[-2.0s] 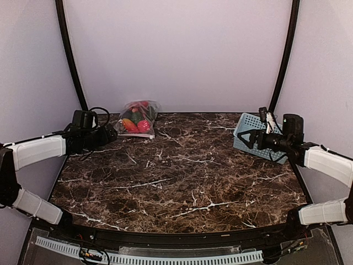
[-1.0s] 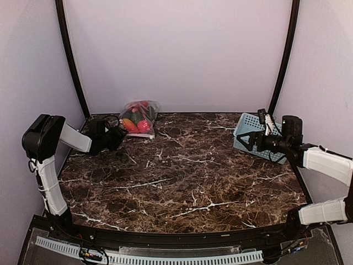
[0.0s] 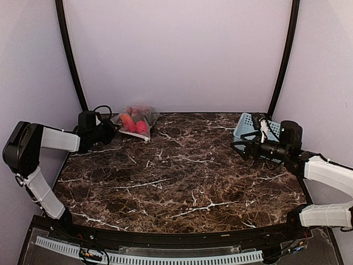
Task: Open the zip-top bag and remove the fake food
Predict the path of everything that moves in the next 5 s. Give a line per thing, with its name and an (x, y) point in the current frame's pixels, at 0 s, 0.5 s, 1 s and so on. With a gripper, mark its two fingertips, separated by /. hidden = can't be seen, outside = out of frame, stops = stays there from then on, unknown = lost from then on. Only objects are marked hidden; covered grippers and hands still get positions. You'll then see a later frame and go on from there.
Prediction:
clear zip-top bag: (136, 122) (134, 131) (138, 145) (139, 147) (141, 148) (144, 150) (160, 152) (166, 158) (172, 165) (171, 168) (171, 168)
red fake apple: (141, 127) (140, 137) (146, 150) (147, 154) (147, 155) (150, 155) (174, 158) (185, 165) (189, 170) stops
green fake vegetable: (138, 119) hidden hidden hidden hidden hidden (168, 167) (169, 172) (172, 177) (171, 179) (171, 180)
purple fake eggplant: hidden hidden (120, 145) (121, 146) (122, 146) (124, 146) (143, 153) (150, 161) (154, 163) stops
red fake pepper: (141, 111) (129, 127) (133, 139) (136, 141) (138, 141) (139, 142) (160, 149) (169, 156) (172, 162) stops
cluster of small red-yellow fake fruit: (134, 112) hidden hidden hidden hidden hidden (168, 181) (171, 185) (174, 190) stops
robot's left gripper: (120, 127)/(120, 127) (118, 122)/(118, 122) (122, 124)/(122, 124) (125, 126)/(125, 125) (125, 124)/(125, 123) (125, 124)/(125, 119) (118, 116)/(126, 102) (120, 101)/(132, 102) (156, 111)/(166, 132) (193, 135)/(192, 158) (203, 141)/(202, 154)
robot's right gripper: (231, 145)/(241, 137) (219, 155)/(227, 142) (190, 159)/(196, 142) (160, 159)/(165, 142) (152, 148)/(157, 138) (156, 140)/(156, 139) (178, 126)/(178, 126) (189, 139)/(189, 139) (201, 152)/(201, 151) (200, 154)/(200, 154) (198, 154)/(198, 154)

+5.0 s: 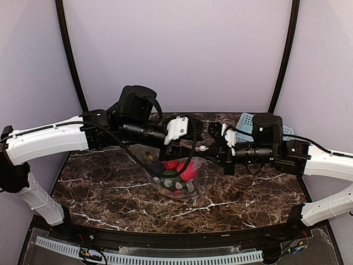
clear zip-top bag: (171, 168) (171, 167) (174, 167) (177, 168) (185, 166) (191, 165) (191, 165) (188, 165) (188, 166) (191, 167) (177, 156)
red fake apple: (188, 171) (188, 171) (190, 170) (193, 170) (201, 169) (208, 167) (207, 166) (200, 167) (200, 168) (204, 168) (188, 158)
green fake vegetable: (171, 180) (171, 180) (173, 179) (176, 179) (186, 180) (194, 180) (196, 181) (194, 181) (194, 182) (198, 182) (185, 171)
purple fake eggplant: (153, 165) (154, 164) (156, 164) (158, 165) (165, 169) (173, 171) (174, 172) (172, 173) (173, 173) (176, 174) (164, 167)
red fake pepper: (171, 165) (171, 164) (173, 163) (176, 164) (181, 166) (187, 166) (189, 167) (182, 165) (183, 166) (186, 166) (171, 158)
cluster of small red-yellow fake fruit: (175, 192) (175, 192) (176, 192) (180, 192) (187, 193) (193, 193) (195, 194) (197, 194) (197, 195) (202, 195) (189, 184)
robot's left gripper: (203, 141)/(202, 155) (205, 143)/(204, 152) (204, 145)/(204, 148) (197, 143)/(197, 146) (175, 136)/(175, 139) (153, 136)/(154, 139) (146, 138)/(147, 142) (162, 118)/(166, 133) (176, 131)/(177, 138) (179, 139)/(179, 142) (174, 132)/(174, 133)
robot's right gripper: (198, 154)/(198, 154) (198, 154)/(198, 154) (201, 153)/(201, 153) (207, 152)/(207, 152) (216, 147)/(217, 146) (226, 142)/(227, 142) (227, 142)/(228, 142) (218, 141)/(218, 140) (218, 142)/(218, 142) (219, 141)/(219, 141) (213, 138)/(213, 138)

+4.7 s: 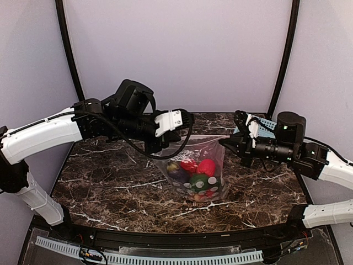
clear zip-top bag: (194, 167) (168, 151) (150, 146) (141, 154) (152, 165) (157, 164) (158, 164) (159, 164) (165, 167) (166, 170) (164, 170)
orange-red fake mango: hidden hidden (146, 147) (138, 151) (142, 164) (146, 165) (148, 165) (150, 165) (157, 168) (167, 173) (176, 175)
red fake apple: (206, 168) (179, 152) (158, 146) (145, 150) (147, 164) (151, 165) (153, 165) (153, 165) (154, 165) hidden hidden
green fake vegetable: (200, 182) (177, 166) (159, 160) (147, 165) (162, 171) (166, 169) (167, 168) (167, 168) hidden hidden hidden
purple fake eggplant: (178, 173) (157, 165) (142, 163) (134, 170) (144, 176) (147, 177) (148, 177) (148, 177) (151, 178) stops
red fake pepper: (188, 166) (162, 153) (144, 149) (135, 153) hidden hidden hidden hidden hidden hidden hidden
cluster of small red-yellow fake fruit: (203, 195) (181, 178) (155, 167) (124, 164) (130, 167) (132, 167) (133, 167) (133, 167) (136, 168) stops
robot's left gripper: (180, 139)/(180, 140) (162, 127)/(162, 127) (130, 107)/(130, 107) (146, 136)/(147, 136) (178, 153)/(179, 153) (185, 148)/(185, 149) (186, 149)/(187, 149) (185, 150)/(185, 150) (183, 152)/(183, 152) (188, 158)/(188, 159) (189, 158)/(189, 159)
robot's right gripper: (220, 141)/(220, 140) (200, 133)/(201, 133) (160, 108)/(160, 107) (165, 135)/(165, 133) (189, 145)/(197, 138) (197, 159)/(204, 160) (187, 160)/(192, 162) (190, 159)/(190, 159) (202, 173)/(203, 173) (203, 164)/(209, 160) (191, 174)/(196, 167)

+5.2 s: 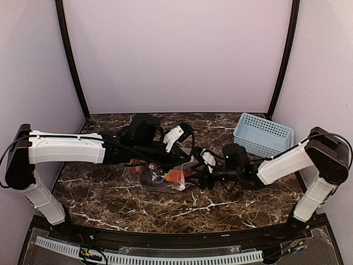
clear zip-top bag: (162, 171) (159, 173) (156, 174) (156, 175) (156, 175) (158, 173) (161, 169) (163, 165) (167, 163) stops
orange-red fake mango: (177, 176) (179, 178) (178, 179) (180, 180) (182, 180) (186, 177) (190, 170) (194, 162) (206, 161) (247, 133) (252, 129)
robot's left gripper: (190, 159)/(190, 160) (187, 165)/(187, 166) (185, 171)/(185, 172) (184, 173)/(184, 173) (182, 174)/(182, 175) (185, 167)/(185, 168) (183, 160)/(183, 160) (180, 155)/(181, 155) (178, 151)/(178, 151) stops
robot's right gripper: (186, 179)/(191, 169) (178, 181)/(183, 167) (173, 181)/(176, 168) (178, 185)/(180, 172) (179, 184)/(181, 176) (184, 178)/(186, 170) (188, 171)/(193, 166) (195, 157)/(200, 158) (206, 162)/(210, 164) (250, 131)/(254, 134) (252, 127)/(257, 131)

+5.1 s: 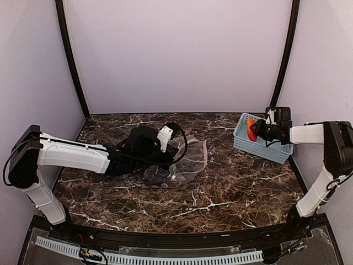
clear zip-top bag: (167, 163) (167, 162) (167, 162) (167, 162) (165, 163) (161, 166) (158, 168) (156, 168) stops
orange-red fake mango: (252, 129) (244, 131) (233, 142) stops
purple fake eggplant: (156, 176) (156, 176) (156, 176) (156, 176) (155, 176) (153, 177) (152, 178) (151, 178) (150, 178) (148, 177) (152, 179)
light blue plastic basket: (263, 138) (263, 138) (255, 143) stops
robot's left gripper: (176, 149)/(177, 150) (175, 148)/(175, 148) (174, 148)/(175, 148) (174, 148)/(175, 148) (178, 149)/(178, 149) (181, 155)/(181, 155) (179, 158)/(179, 159) (164, 143)/(175, 154) (129, 145)/(145, 148) (129, 156)/(144, 157) (141, 158)/(153, 161)
robot's right gripper: (251, 127)/(256, 130) (243, 130)/(248, 133) (233, 141)/(238, 144) (233, 133)/(242, 137) (218, 133)/(226, 129) (190, 167)/(195, 159) (172, 177)/(176, 168) (169, 174)/(176, 162) (168, 173)/(178, 157) (163, 171)/(172, 155) (160, 170)/(168, 154)

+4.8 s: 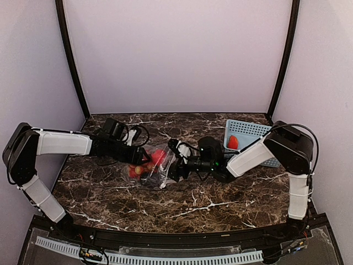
red fake apple: (158, 157) (161, 157) (168, 159) (179, 162) (198, 156) (228, 138) (246, 131) (243, 131) (241, 134) (235, 133) (235, 133)
green fake vegetable: (161, 170) (164, 170) (167, 169) (171, 168) (175, 167) stops
red fake pepper: (146, 155) (148, 153) (147, 152) (143, 150) stops
robot's left gripper: (138, 158)/(150, 160) (145, 158)/(152, 161) (145, 157)/(146, 157) (141, 155)/(141, 155) stops
robot's right gripper: (160, 171)/(169, 155) (159, 166)/(166, 154) (166, 167)/(172, 157) (175, 168)/(181, 158) (188, 170)/(194, 161) (223, 131)/(232, 128) (241, 132)/(250, 132) (238, 132)/(247, 132) (236, 133)/(248, 134) (235, 126)/(248, 126) (208, 146)/(217, 140)

